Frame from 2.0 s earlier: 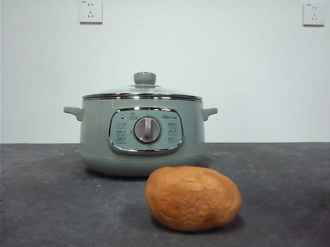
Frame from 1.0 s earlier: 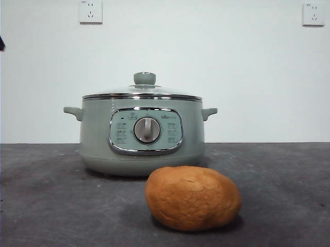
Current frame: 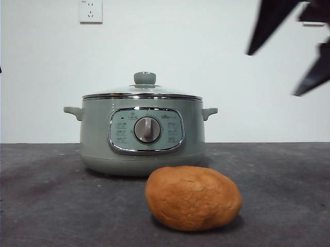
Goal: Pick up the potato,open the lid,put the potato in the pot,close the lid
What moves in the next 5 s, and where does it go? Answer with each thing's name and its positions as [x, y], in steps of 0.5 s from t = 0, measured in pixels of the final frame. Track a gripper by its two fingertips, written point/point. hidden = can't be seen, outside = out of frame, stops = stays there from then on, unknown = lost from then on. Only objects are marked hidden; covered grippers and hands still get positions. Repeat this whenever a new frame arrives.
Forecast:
orange-brown potato: [193, 198] [193, 198] [193, 198] [196, 193] [219, 141] [257, 26] [268, 27] [270, 27] [270, 27] [272, 30] [218, 25]
glass pot lid with green knob: [143, 90] [143, 90] [143, 90] [143, 90] [143, 90] [143, 90] [143, 90] [143, 90] [143, 90] [143, 80] [120, 75]
left gripper: [0, 99]/[1, 72] [0, 101]/[2, 73] [0, 101]/[2, 74] [0, 101]/[3, 73] [5, 98]/[17, 72] [43, 92]/[85, 72] [116, 81]/[154, 69] [133, 78]/[165, 72] [136, 78]/[158, 77] [137, 64]/[156, 64] [115, 58]/[133, 58]
right gripper: [249, 55]/[295, 95] [191, 111]/[231, 126] [162, 173]/[203, 164] [169, 204]/[208, 185] [199, 141]/[236, 134] [229, 13]/[280, 29] [238, 15]/[292, 31] [240, 15]/[293, 32] [239, 15]/[293, 32] [241, 21]/[294, 35] [193, 17]/[244, 29]

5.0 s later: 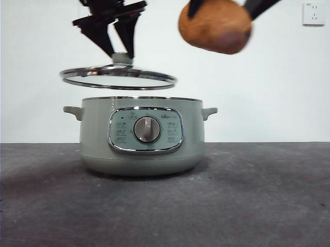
orange-brown potato: [215, 25] [159, 68] hidden hidden hidden hidden hidden hidden hidden hidden hidden
glass pot lid with green knob: [119, 75] [69, 77] [61, 77] [68, 77] [93, 75] [126, 75] [134, 78] [141, 88] [143, 91] stops
left gripper: [113, 58]/[131, 58] [65, 61]/[83, 62] [56, 61]/[75, 62] [63, 61]/[81, 61] [87, 59]/[105, 59] [119, 58]/[138, 57] [127, 61]/[147, 61] [134, 74]/[155, 73] [137, 78]/[156, 78] [137, 78]/[156, 78] [131, 52]/[164, 46]
right gripper: [190, 17]/[241, 28] [143, 66]/[176, 69] [138, 121]/[171, 123] [125, 118]/[180, 125] outside outside outside outside outside outside outside

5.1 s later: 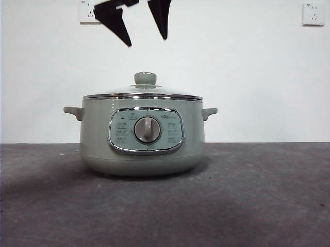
left gripper: [130, 46]/[166, 40] outside outside outside [0, 72]/[20, 44] outside outside outside outside outside outside

